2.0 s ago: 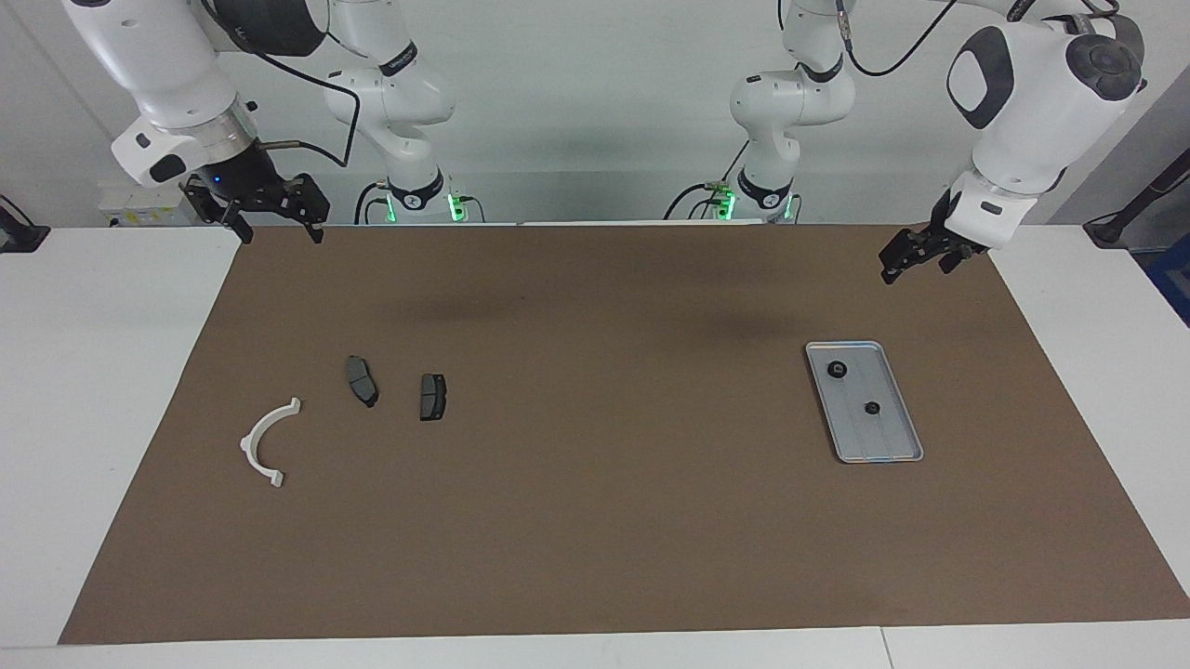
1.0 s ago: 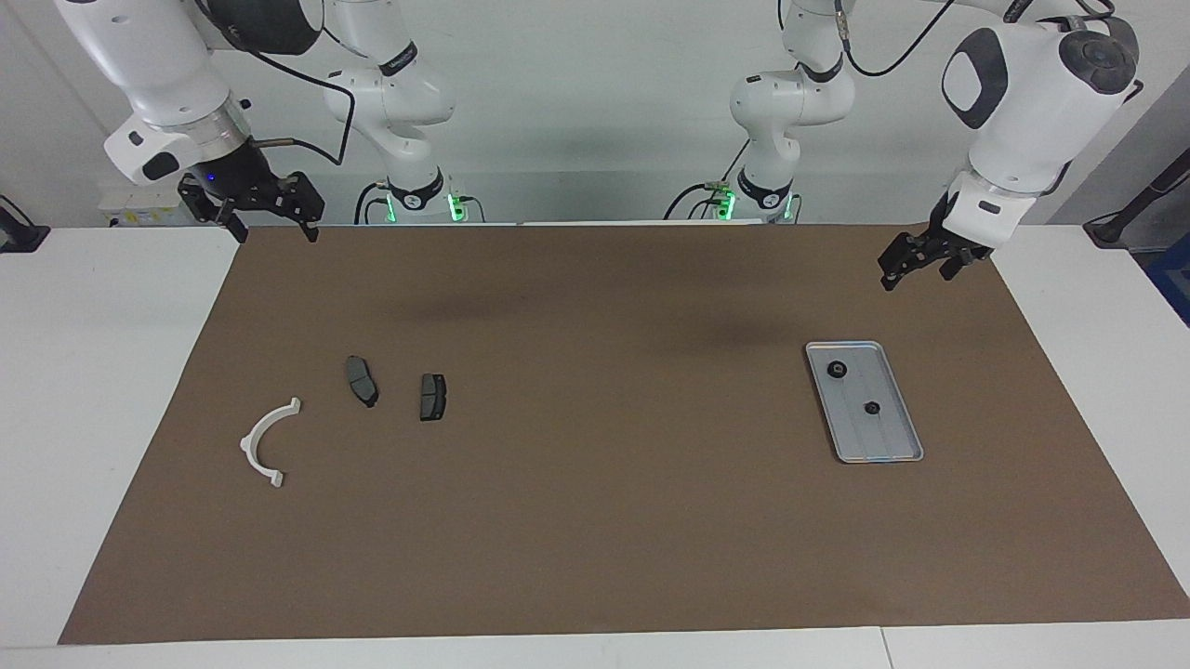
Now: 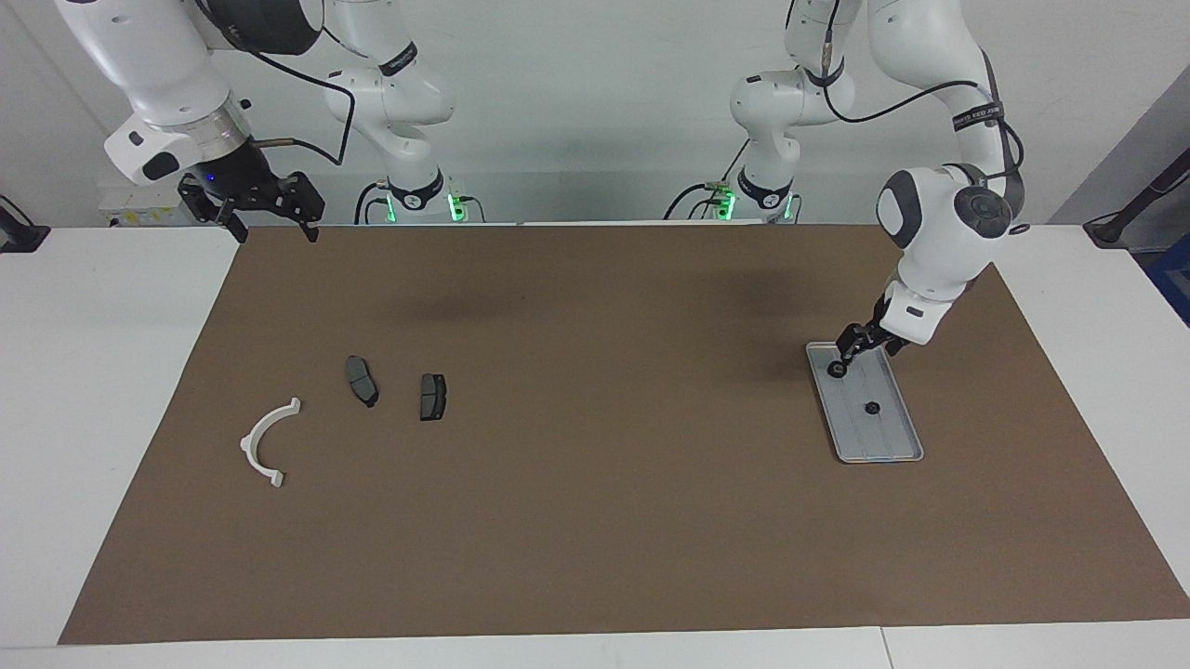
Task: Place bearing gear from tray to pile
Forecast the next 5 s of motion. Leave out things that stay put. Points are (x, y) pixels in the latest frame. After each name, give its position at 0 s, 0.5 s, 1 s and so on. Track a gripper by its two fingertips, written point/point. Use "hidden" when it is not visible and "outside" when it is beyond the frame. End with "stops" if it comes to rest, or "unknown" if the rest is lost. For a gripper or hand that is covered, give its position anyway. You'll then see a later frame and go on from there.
larger black bearing gear: (837, 370) (837, 370) (837, 370) (837, 370) (837, 370) (763, 371) (627, 381) (606, 386) stops
robot's left gripper: (847, 363)/(889, 353) (833, 374)/(864, 366) (826, 376)/(858, 369) (824, 375)/(853, 368) (832, 376)/(848, 372) (760, 375)/(775, 368) (625, 386)/(640, 377) (595, 391)/(610, 383) (599, 397)/(627, 382) (692, 387)/(736, 364) (827, 381)/(873, 371)
robot's right gripper: (246, 237)/(311, 237) (246, 237)/(311, 237) (246, 238)/(312, 237) (246, 238)/(312, 237) (245, 238)/(310, 237) (239, 241)/(305, 241) (239, 247)/(304, 247) (244, 275)/(309, 274) (247, 281)/(312, 280) (269, 329)/(333, 328) (427, 388)/(486, 396)

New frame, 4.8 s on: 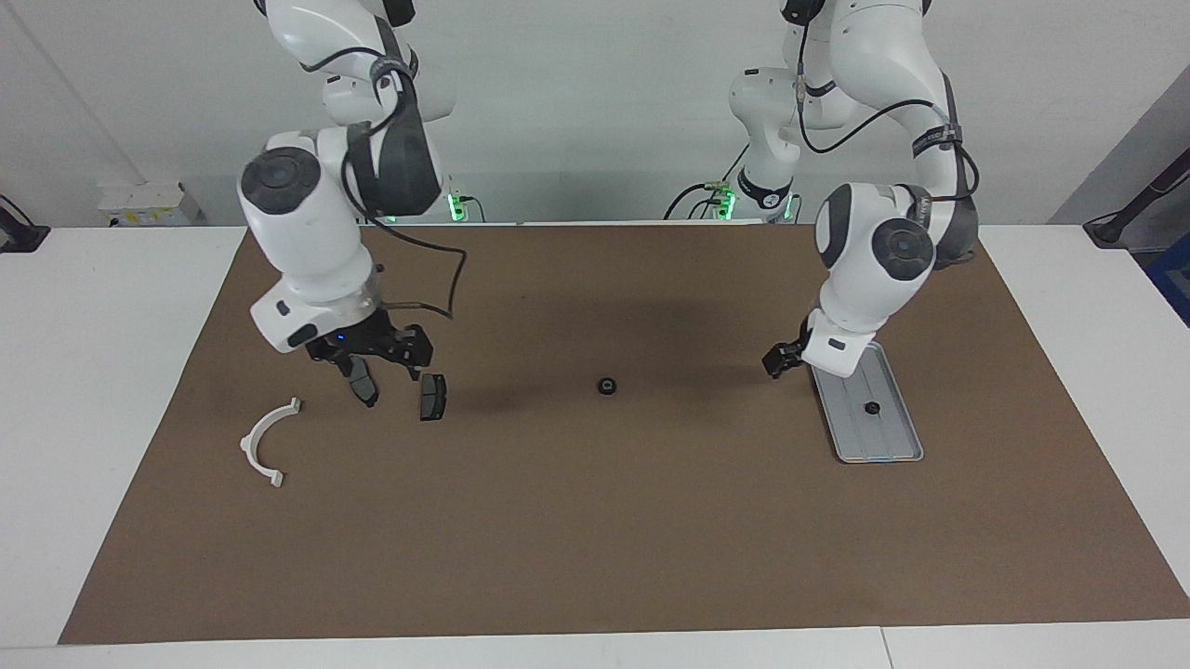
larger black bearing gear: (606, 385) (606, 385) (606, 385) (606, 385) (606, 385) (606, 385) (606, 385) (587, 383) (493, 393) (354, 422) (307, 440)
smaller black bearing gear: (872, 407) (872, 407) (872, 407) (872, 407) (872, 407) (872, 407) (870, 405) (813, 403) (709, 395) (616, 389) (581, 398)
robot's left gripper: (776, 375)/(823, 360) (844, 392)/(879, 386) (865, 395)/(895, 390) (868, 404)/(897, 398) (866, 409)/(891, 403) (863, 412)/(887, 407) (868, 411)/(879, 408) (835, 409)/(846, 405) (699, 397)/(709, 391) (597, 389)/(608, 384) (579, 404)/(589, 398)
robot's right gripper: (350, 371)/(412, 375) (527, 383)/(580, 395) (577, 376)/(629, 382) (589, 374)/(640, 373) (584, 380)/(633, 378) (581, 382)/(630, 380) (586, 385)/(624, 383) (595, 380)/(613, 379) (492, 389)/(514, 388) (317, 419)/(341, 412) (302, 440)/(324, 433)

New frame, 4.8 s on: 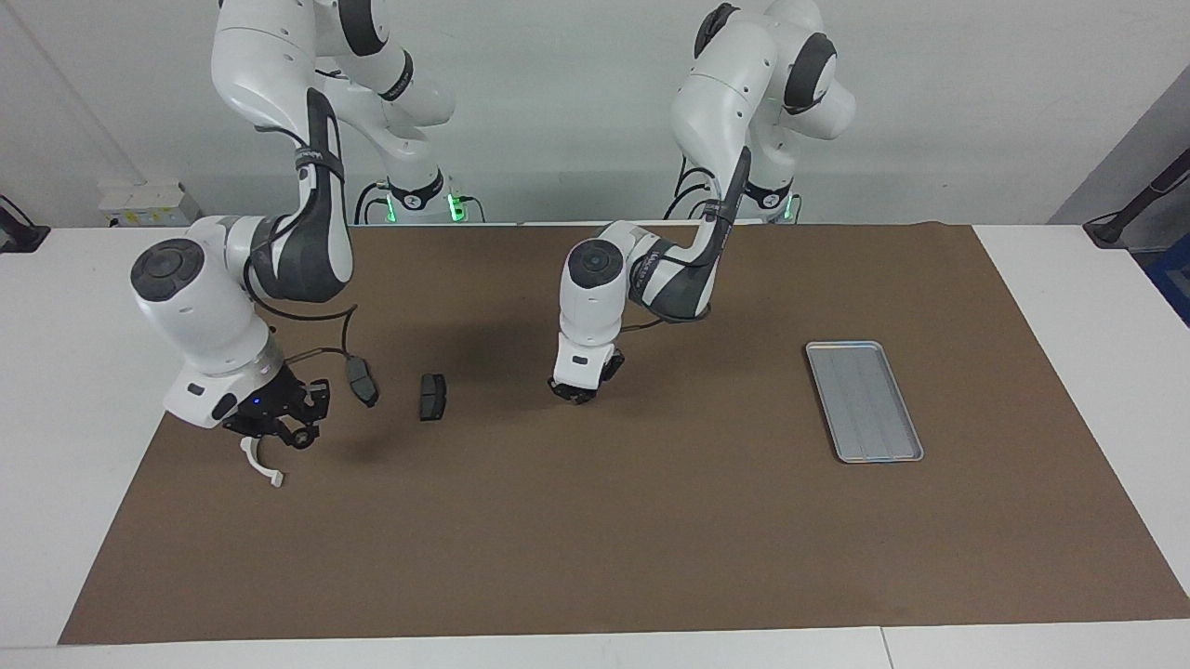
larger black bearing gear: (301, 439) (315, 442) (328, 446) (335, 453) stops
robot's left gripper: (577, 401)/(587, 396) (579, 404)/(590, 398) (578, 405)/(593, 396) (616, 407)/(657, 378) (777, 370)/(815, 337) (856, 326)/(901, 302) (878, 292)/(927, 276) (889, 290)/(939, 276) (884, 280)/(935, 268) stops
robot's right gripper: (291, 439)/(314, 432) (311, 442)/(332, 436) (318, 448)/(338, 441) (323, 456)/(343, 449) (306, 447)/(355, 434) (358, 387)/(420, 379) (512, 325)/(571, 324) (553, 359)/(607, 356) (563, 379)/(615, 376) (560, 389)/(609, 387) (560, 395)/(609, 392)

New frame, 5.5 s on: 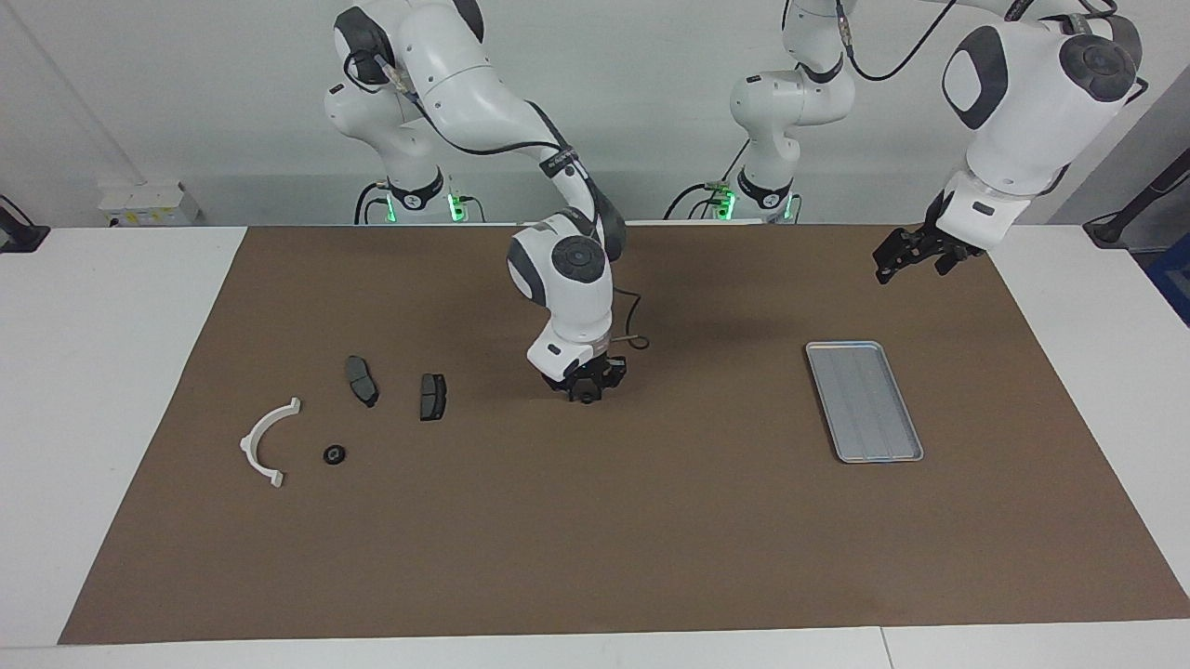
smaller black bearing gear: (586, 398) (556, 408) (381, 446) (347, 458) (377, 452) (390, 453) stops
robot's right gripper: (572, 398)/(599, 397) (551, 410)/(565, 409) (374, 448)/(390, 444) (336, 463)/(351, 459) (376, 454)/(390, 450) (383, 456)/(397, 452) (368, 442)/(411, 432) (317, 385)/(384, 374) (264, 297)/(337, 293) (245, 279)/(317, 279) (231, 275)/(302, 277)

